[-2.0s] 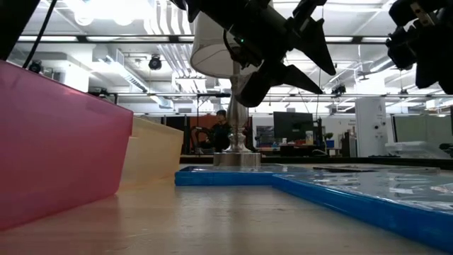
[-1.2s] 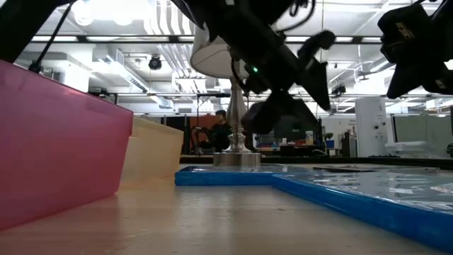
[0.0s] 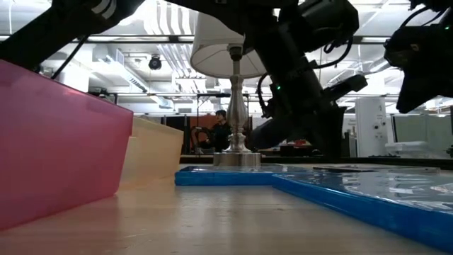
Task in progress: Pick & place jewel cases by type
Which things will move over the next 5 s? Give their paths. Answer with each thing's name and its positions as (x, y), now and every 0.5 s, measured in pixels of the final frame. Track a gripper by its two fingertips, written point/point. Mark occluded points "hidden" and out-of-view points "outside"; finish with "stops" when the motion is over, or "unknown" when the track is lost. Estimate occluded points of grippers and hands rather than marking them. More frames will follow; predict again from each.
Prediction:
robot's left gripper: (335, 160)/(335, 160) (330, 165)/(330, 165) (329, 166)/(329, 166) (334, 176)/(334, 176) stops
robot's right gripper: (399, 110)/(401, 112) (391, 116)/(402, 125) (383, 127)/(400, 140) (380, 142)/(396, 156) (375, 148)/(393, 162) (371, 143)/(395, 163) (376, 147)/(400, 166) (378, 154)/(402, 173) (356, 131)/(378, 150) (367, 142)/(388, 159) (372, 148)/(396, 165)

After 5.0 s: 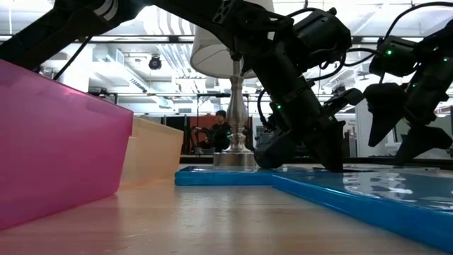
clear jewel case with dark insert: (369, 169) (369, 169) (369, 169) (369, 169) (369, 169) (369, 167) (369, 165) (371, 161) (372, 156) (373, 152) (373, 145)
robot's right gripper: (372, 148)/(396, 165) (374, 152)/(400, 170) (375, 151)/(401, 170) (369, 145)/(392, 167) (371, 152)/(395, 172) (370, 150)/(394, 172) (360, 135)/(383, 160) (357, 122)/(380, 149) (354, 110)/(378, 138) (366, 103)/(390, 134) (363, 90)/(386, 123)

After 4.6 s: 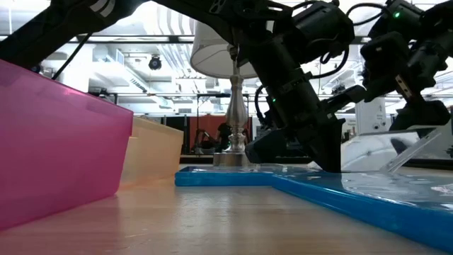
clear jewel case with dark insert: (374, 151) (373, 144) (372, 137) (374, 134) (377, 134) (377, 134) (384, 135) (388, 134) (387, 128) (380, 98) (363, 41)
blue Blu-ray case: (246, 175) (250, 174) stops
robot's left gripper: (331, 179)/(331, 179) (331, 179)/(331, 179) (339, 171)/(339, 171) (340, 171)/(340, 171) (341, 171)/(341, 171) (341, 171)/(341, 171) (342, 167)/(342, 167) (339, 145)/(342, 143) (344, 118)/(344, 117) (330, 67)/(330, 67) outside
robot's right gripper: (366, 100)/(391, 132) (355, 72)/(375, 108) (361, 86)/(382, 122) (363, 94)/(384, 125) (373, 105)/(387, 125) (375, 115)/(381, 122) (390, 126)/(390, 127) (391, 124)/(392, 124) (391, 118)/(392, 119) (379, 85)/(380, 86) (363, 32)/(364, 33)

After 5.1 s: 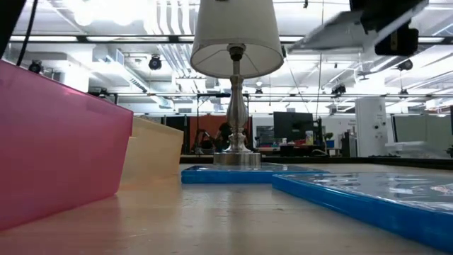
robot's right gripper: (361, 22)/(361, 24) outside outside outside outside outside outside outside outside outside outside

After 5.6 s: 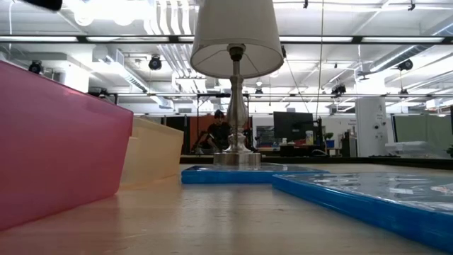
clear jewel case with dark insert: hidden (99, 16) (75, 28) (40, 58) (25, 109) (18, 150) (14, 159) hidden hidden hidden hidden
robot's left gripper: outside outside outside outside outside outside outside outside outside outside (36, 19)/outside

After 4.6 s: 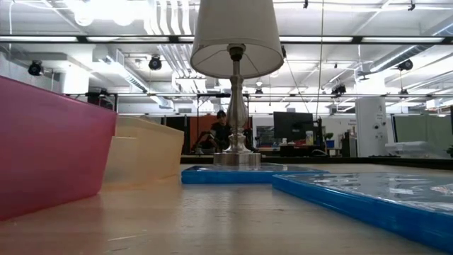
robot's left gripper: outside outside outside (198, 20)/outside (212, 76)/(233, 53) (207, 119)/(228, 102) (220, 147)/(243, 132) (223, 144)/(246, 131) (221, 144)/(243, 133) (217, 158)/(237, 157) (218, 162)/(239, 160)
robot's right gripper: outside outside outside (267, 34)/(286, 51) (266, 77)/(284, 97) (267, 91)/(288, 108) (267, 104)/(285, 121) (270, 113)/(288, 129) (270, 112)/(288, 129) (271, 112)/(288, 129) (274, 115)/(290, 131)

